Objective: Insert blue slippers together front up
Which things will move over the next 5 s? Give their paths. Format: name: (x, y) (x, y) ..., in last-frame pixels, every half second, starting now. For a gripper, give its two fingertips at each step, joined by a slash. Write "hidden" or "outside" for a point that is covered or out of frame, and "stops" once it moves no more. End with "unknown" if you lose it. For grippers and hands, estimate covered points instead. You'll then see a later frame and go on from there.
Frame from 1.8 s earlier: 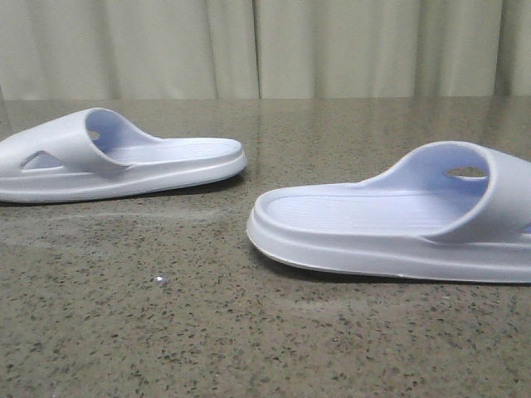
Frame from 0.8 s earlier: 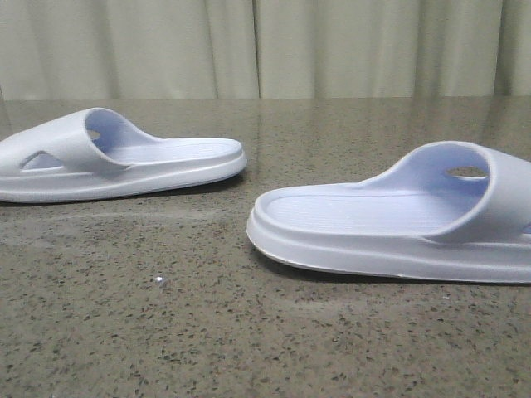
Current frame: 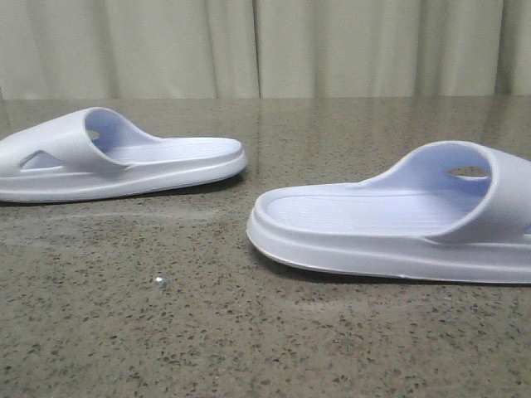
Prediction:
pale blue slipper: (412, 221) (412, 221) (412, 221) (412, 221) (412, 221) (412, 221) (412, 221) (409, 221) (400, 220) (394, 219) (391, 218)

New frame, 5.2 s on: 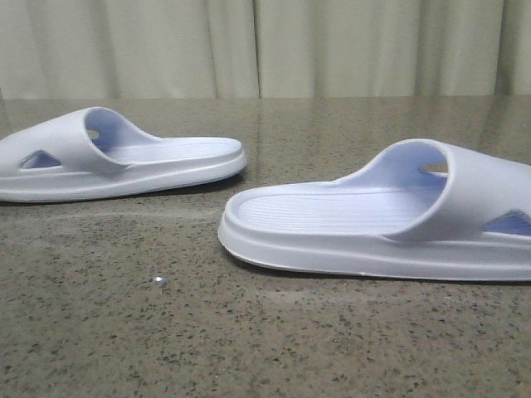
pale blue slipper: (113, 161) (115, 160) (118, 159) (120, 153) (135, 114) (143, 78) (143, 77) (143, 75) (142, 85) (140, 95) (138, 107)
pale blue slipper: (390, 217) (390, 217) (390, 217) (396, 116) (382, 14) (372, 35) (350, 43) (305, 56) (271, 67) (247, 78) (230, 88)
left gripper: outside outside outside outside (13, 84)/(4, 99) (21, 58)/(10, 77) (22, 56)/(10, 75) (23, 49)/(12, 69) (29, 48)/(13, 69) (37, 47)/(16, 68) (39, 44)/(16, 68)
right gripper: outside outside outside outside outside outside (489, 19)/(508, 35) (437, 48)/(455, 62) (394, 62)/(412, 77) (358, 70)/(376, 85) (336, 75)/(353, 90)

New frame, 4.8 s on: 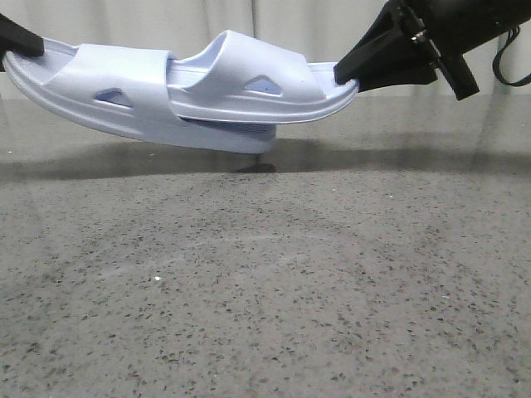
pale blue slipper: (139, 101) (135, 118) (131, 135) (126, 152) stops
pale blue slipper: (232, 85) (226, 94) (220, 104) (214, 114) stops
left gripper: (41, 47)/(18, 68) (35, 40)/(13, 67) (29, 32)/(7, 67) (22, 25)/(2, 66) outside outside outside outside outside outside outside

